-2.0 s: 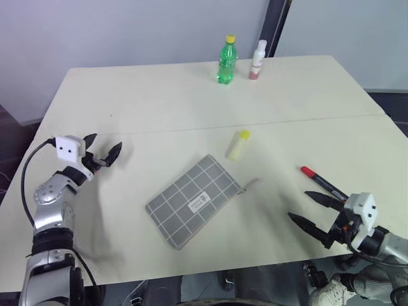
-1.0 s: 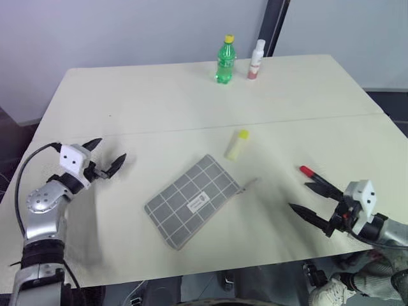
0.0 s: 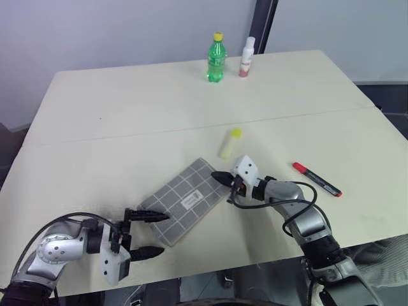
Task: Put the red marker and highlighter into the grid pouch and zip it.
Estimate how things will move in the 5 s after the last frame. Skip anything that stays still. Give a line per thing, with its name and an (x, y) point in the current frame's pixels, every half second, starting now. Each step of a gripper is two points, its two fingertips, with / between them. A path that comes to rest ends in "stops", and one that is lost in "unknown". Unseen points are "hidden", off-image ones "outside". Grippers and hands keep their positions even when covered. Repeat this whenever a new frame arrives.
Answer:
gray grid zipper pouch: (186, 201) (186, 201) (180, 185) (178, 182) (177, 180) (180, 174) (187, 171) (180, 170) (178, 164) (176, 158) (173, 156)
black marker with red cap: (317, 179) (316, 178) (317, 179) (316, 179) (315, 178) (317, 179) (313, 177) (316, 178) (313, 177) (309, 175) (307, 173)
left gripper: (170, 217)/(164, 249) (183, 212)/(173, 237) (178, 202)/(171, 208) (176, 199)/(169, 207) (175, 197)/(168, 205) (177, 189)/(170, 200) (184, 185)/(175, 196) (179, 184)/(172, 195) (174, 176)/(169, 187) (168, 169)/(165, 179) (166, 167)/(164, 176)
right gripper: (211, 174)/(214, 172) (212, 174)/(215, 172) (214, 177)/(217, 171) (213, 180)/(216, 176) (212, 184)/(214, 180) (198, 190)/(200, 185) (191, 205)/(193, 200) (208, 191)/(214, 160) (208, 174)/(218, 151) (208, 156)/(222, 143) (204, 147)/(222, 135)

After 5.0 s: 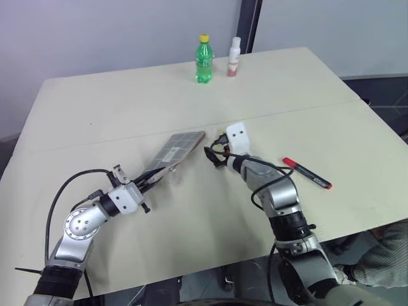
gray grid zipper pouch: (173, 156) (173, 156) (175, 156) (183, 144) (186, 139) (185, 141) (184, 143) (178, 147) (178, 150) (180, 156) (187, 159)
yellow highlighter: (222, 142) (222, 144) (228, 140) (233, 135) (226, 138) (224, 140) (223, 143) (229, 136) (229, 139) (224, 148) (214, 157)
left gripper: (166, 167)/(164, 176) (167, 168)/(164, 178) (168, 168)/(165, 177) (164, 154)/(172, 159) (164, 151)/(176, 156) (163, 150)/(174, 154) (161, 149)/(173, 153) (158, 154)/(168, 157) (159, 149)/(168, 153) (163, 161)/(171, 166) (170, 163)/(176, 170)
right gripper: (204, 147)/(222, 135) (211, 150)/(223, 138) (222, 148)/(232, 141) (237, 141)/(240, 133) (230, 143)/(231, 133) (229, 145)/(229, 135) (228, 148)/(227, 137) (236, 142)/(235, 131) (237, 145)/(235, 134) (231, 153)/(228, 142) (221, 161)/(215, 149)

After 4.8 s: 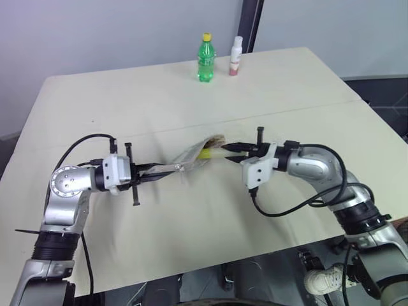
gray grid zipper pouch: (186, 158) (189, 160) (199, 162) (204, 162) (207, 161) (206, 159) (207, 157) (211, 164) (213, 161) (216, 155) (218, 149)
yellow highlighter: (217, 153) (209, 162) (208, 162) (204, 165) (202, 163) (201, 159) hidden hidden hidden hidden hidden
black marker with red cap: hidden hidden hidden (313, 173) (311, 171) (300, 164) (263, 164) (244, 169) hidden hidden hidden
left gripper: (170, 164)/(176, 171) (171, 161)/(177, 168) (177, 153)/(185, 159) (175, 158)/(183, 163) (178, 160)/(184, 166) (180, 162)/(184, 169) (182, 161)/(185, 168) (188, 167)/(188, 176) (195, 165)/(193, 175) (202, 162)/(199, 171) (208, 158)/(204, 167)
right gripper: (224, 157)/(221, 147) (216, 166)/(208, 153) (198, 167)/(193, 155) (258, 172)/(274, 153) (297, 177)/(317, 162) (304, 176)/(314, 170) (271, 176)/(276, 168) (245, 173)/(235, 165) (230, 172)/(224, 163) (217, 170)/(222, 160) (203, 169)/(220, 158)

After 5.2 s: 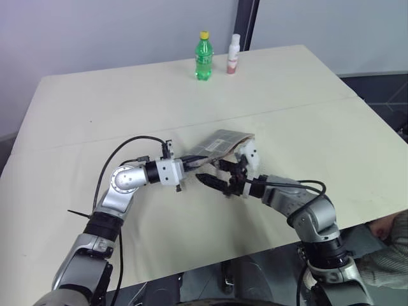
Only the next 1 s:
gray grid zipper pouch: (217, 147) (218, 148) (231, 146)
left gripper: (208, 157)/(203, 166) (208, 160)/(203, 169) (196, 147)/(201, 164)
right gripper: (195, 175)/(212, 162) (237, 157)/(243, 155) (279, 132)/(292, 126)

